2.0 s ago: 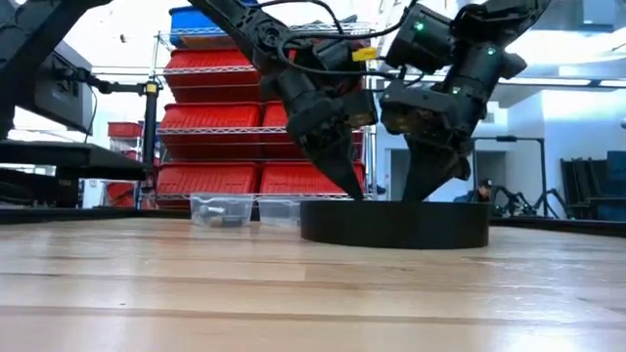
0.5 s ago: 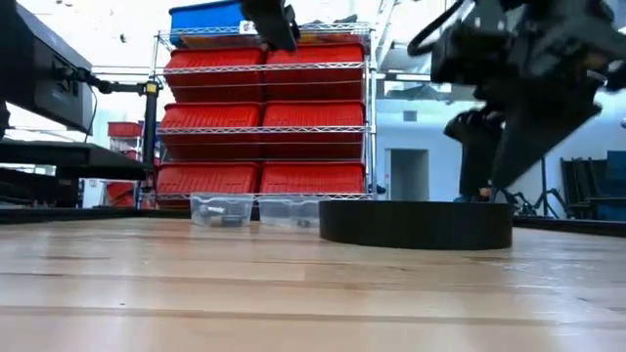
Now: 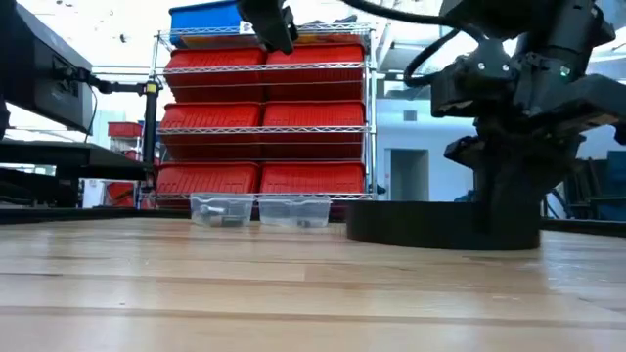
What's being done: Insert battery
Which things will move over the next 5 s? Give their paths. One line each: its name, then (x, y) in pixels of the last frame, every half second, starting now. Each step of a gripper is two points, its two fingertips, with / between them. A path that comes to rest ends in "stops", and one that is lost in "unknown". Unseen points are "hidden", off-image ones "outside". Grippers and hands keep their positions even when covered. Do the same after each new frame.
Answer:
round black wall clock: (443, 226) (439, 142) (434, 74) (426, 64) (425, 62) (418, 80) (413, 151) (420, 192) (468, 203) (460, 206) (456, 202)
left gripper: (288, 55)/(291, 53) outside outside outside (368, 39)/(363, 32) (372, 56)/(358, 60) (384, 110)/(356, 136) (391, 158)/(372, 185) (428, 172)/(416, 202) (429, 181)/(405, 214) (433, 181)/(399, 213)
right gripper: (480, 215)/(483, 233) (461, 128)/(470, 126) (444, 58)/(459, 40) (436, 47)/(451, 30) (435, 45)/(450, 27) (439, 38)/(453, 22) (471, 6)/(479, 2) (486, 15)/(491, 10) (499, 32)/(506, 4) (503, 35)/(509, 8) (507, 38)/(512, 10)

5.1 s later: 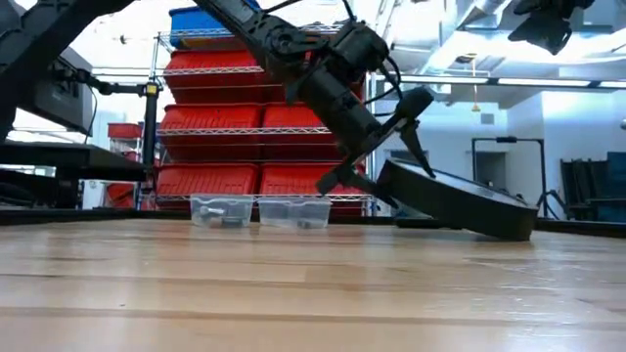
round black wall clock: (457, 199) (472, 201) (477, 199) (474, 210) (472, 220) (476, 223) (481, 224) (479, 224) (473, 223) (479, 222) (489, 221)
left gripper: (434, 178)/(399, 208) (443, 173)/(410, 208) (443, 168)/(412, 205) (438, 176)/(396, 214) (433, 184)/(381, 222) (419, 136)/(370, 181) (359, 57)/(320, 107) (312, 25)/(275, 67) (275, 24)/(233, 49) (268, 23)/(225, 46) (268, 23)/(225, 47)
right gripper: (508, 38)/(513, 11) (513, 42)/(517, 17) (513, 42)/(517, 17) (513, 42)/(517, 17) (513, 42)/(517, 17) (496, 63)/(501, 44) (456, 117)/(461, 113) (425, 161)/(430, 164) (400, 200)/(404, 202) (422, 211)/(427, 212) (456, 214)/(462, 215)

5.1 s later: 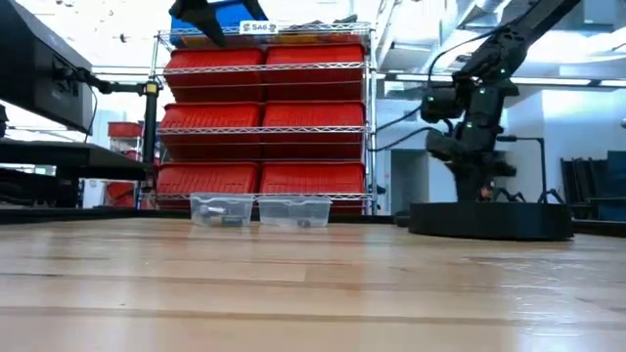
clear tub with several batteries: (221, 210) (221, 210) (221, 210) (221, 210) (221, 210) (216, 210) (202, 209) (193, 208) stops
clear plastic tub: (294, 212) (294, 212) (294, 212) (294, 212) (294, 212) (294, 212) (294, 212) (294, 212) (294, 212) (293, 212) (278, 211)
left gripper: (268, 23)/(225, 47) (268, 23)/(225, 47) (269, 23)/(227, 47) (237, 76)/(218, 98) (263, 154)/(250, 162) (257, 201)/(253, 202) (218, 217)/(214, 218) (201, 217)/(197, 217) (240, 158)/(236, 158) (245, 88)/(240, 88) (219, 51)/(215, 51)
right gripper: (463, 215)/(468, 216) (424, 159)/(427, 162) (353, 110)/(356, 114) (358, 109)/(363, 120) (374, 119)/(380, 130) (383, 129)/(388, 137) (389, 134)/(395, 142) (392, 136)/(398, 144) (378, 145)/(384, 154) (349, 177)/(355, 186) (307, 201)/(312, 208)

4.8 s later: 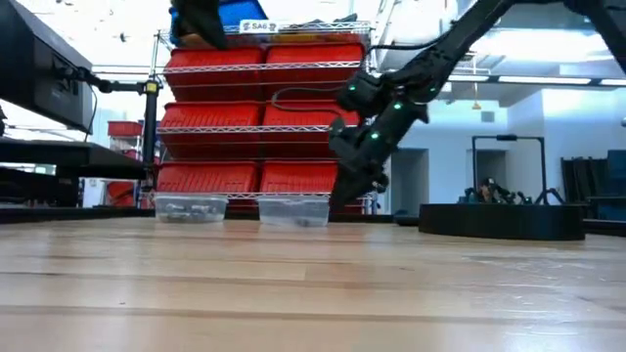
clear tub with several batteries: (191, 208) (191, 208) (191, 208) (191, 208) (191, 208) (191, 208) (178, 208) (165, 207) (154, 207) (144, 207) (138, 206)
clear plastic tub: (292, 211) (257, 210) (248, 209) (246, 209) (246, 209) (246, 209) (233, 209) (219, 209) (209, 209) (200, 209) (195, 209)
left gripper: (226, 49)/(222, 49) (209, 55)/(205, 55) (205, 56)/(201, 56) (204, 57)/(201, 57) (232, 61)/(228, 61) (298, 139)/(293, 139) (276, 174)/(271, 174) (253, 210)/(249, 210) (257, 176)/(253, 176) (268, 125)/(264, 125) (250, 74)/(245, 74)
right gripper: (329, 204)/(334, 212) (274, 196)/(280, 202) (279, 188)/(285, 193) (291, 189)/(295, 194) (317, 100)/(323, 105) (390, 7)/(395, 13) (400, 10)/(405, 17) (410, 13)/(415, 21) (410, 16)/(415, 24) (409, 20)/(414, 27) (408, 22)/(413, 28)

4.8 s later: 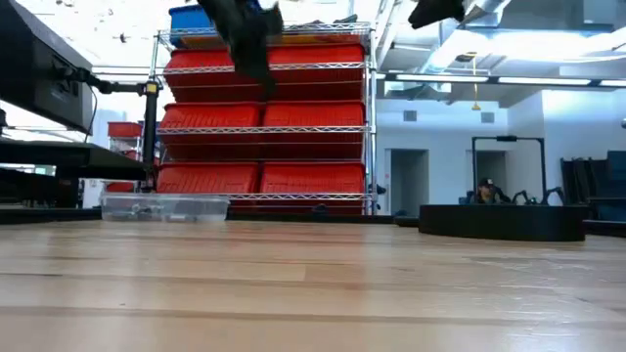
left gripper: (275, 94)/(270, 94) (212, 44)/(208, 44) (162, 5)/(158, 5) outside outside outside outside (199, 74)/(196, 78) (178, 116)/(175, 119) (168, 123)/(166, 127) (166, 109)/(164, 113)
right gripper: (408, 22)/(413, 28) outside outside outside outside (484, 87)/(486, 91) (483, 104)/(485, 108) stops

